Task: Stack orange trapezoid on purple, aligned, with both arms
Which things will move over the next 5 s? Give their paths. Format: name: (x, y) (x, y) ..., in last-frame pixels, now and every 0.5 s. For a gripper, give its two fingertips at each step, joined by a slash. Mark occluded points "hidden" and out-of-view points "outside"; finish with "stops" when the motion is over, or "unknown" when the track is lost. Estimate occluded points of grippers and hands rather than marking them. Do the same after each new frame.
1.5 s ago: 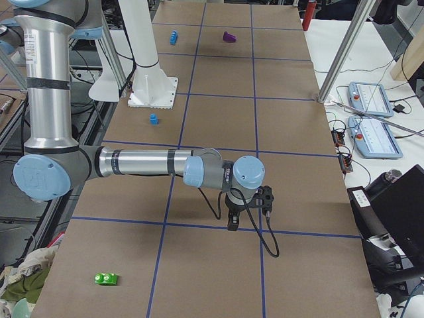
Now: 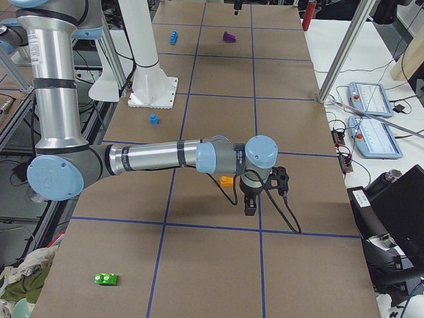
purple trapezoid block: (229, 38) (229, 38) (229, 38) (229, 38) (229, 38) (234, 41) (240, 44) (242, 60) (244, 72) (245, 82) (247, 93)
robot's left gripper: (239, 11)/(235, 16) (231, 21)/(228, 27) (228, 31)/(226, 37) (228, 34)/(226, 40) (227, 37)/(227, 40) (227, 38)/(226, 40) (238, 44)/(237, 46) (241, 59)/(238, 61) (244, 76)/(241, 79) (246, 87)/(243, 90) (245, 91)/(242, 94)
robot's right gripper: (246, 188)/(248, 211) (247, 186)/(248, 210) (247, 184)/(249, 208) (248, 184)/(249, 207) (249, 182)/(251, 206) (251, 181)/(253, 204) (251, 181)/(253, 204) (251, 181)/(252, 204) (251, 182)/(253, 205) (253, 181)/(255, 203) (254, 179)/(255, 202)

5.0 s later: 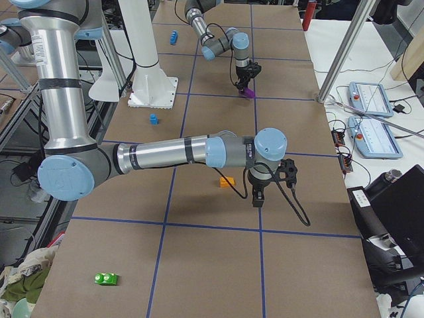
orange trapezoid block: (227, 182) (227, 182) (227, 182) (227, 182) (227, 182) (227, 182) (227, 182) (227, 182) (232, 174) (238, 164) (245, 144)
robot's left gripper: (245, 91)/(242, 94) (246, 92)/(240, 98) (255, 83)/(247, 91) (261, 65)/(255, 73) (262, 60)/(255, 68) (262, 60)/(255, 68) (262, 59)/(256, 67) (262, 59)/(256, 67) (262, 59)/(255, 67) (263, 55)/(256, 63) (269, 36)/(262, 44)
robot's right gripper: (254, 179)/(255, 202) (254, 180)/(255, 202) (255, 173)/(255, 196) (243, 162)/(244, 182) (229, 165)/(229, 183) (228, 168)/(228, 185) (227, 171)/(228, 188) (226, 172)/(226, 189) (224, 179)/(224, 186) (230, 168)/(230, 174) (251, 124)/(250, 129)

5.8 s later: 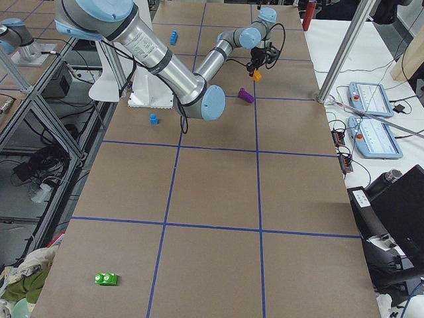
orange trapezoid block: (256, 76) (254, 79) (251, 82) (248, 85) (247, 85) (247, 86) (246, 87) stops
robot's right gripper: (253, 73)/(250, 76) (250, 78)/(246, 81) (248, 80)/(244, 82) (247, 84)/(243, 86) (244, 86)/(240, 88) (245, 86)/(241, 88) (245, 86)/(241, 89) stops

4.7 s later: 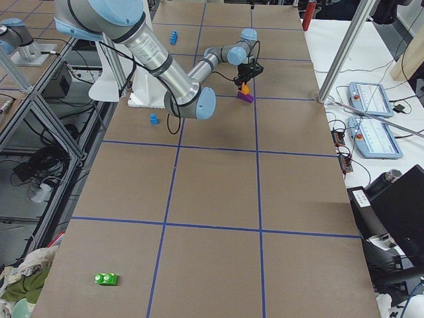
robot's left gripper: (257, 4)/(251, 10) (257, 4)/(251, 10) (257, 4)/(251, 10) (257, 4)/(251, 10) (257, 4)/(252, 10) (257, 4)/(252, 10) (256, 4)/(251, 10) (253, 4)/(249, 10) (252, 4)/(247, 10) outside/(244, 5) outside/(240, 3)
robot's right gripper: (243, 88)/(239, 91) (243, 89)/(239, 91) (243, 89)/(239, 92) (243, 90)/(240, 92) (244, 88)/(239, 92) (249, 79)/(239, 87) (250, 69)/(242, 78) (256, 102)/(254, 114) (249, 152)/(253, 170) (236, 187)/(240, 208) (233, 206)/(235, 228)

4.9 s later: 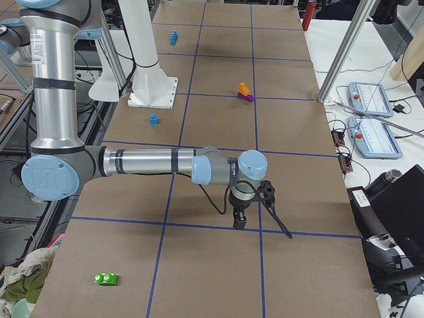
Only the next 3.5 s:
robot's right gripper: (233, 204)/(236, 226) (233, 205)/(235, 229) (234, 204)/(236, 228) (235, 205)/(237, 228) (239, 201)/(241, 224) stops

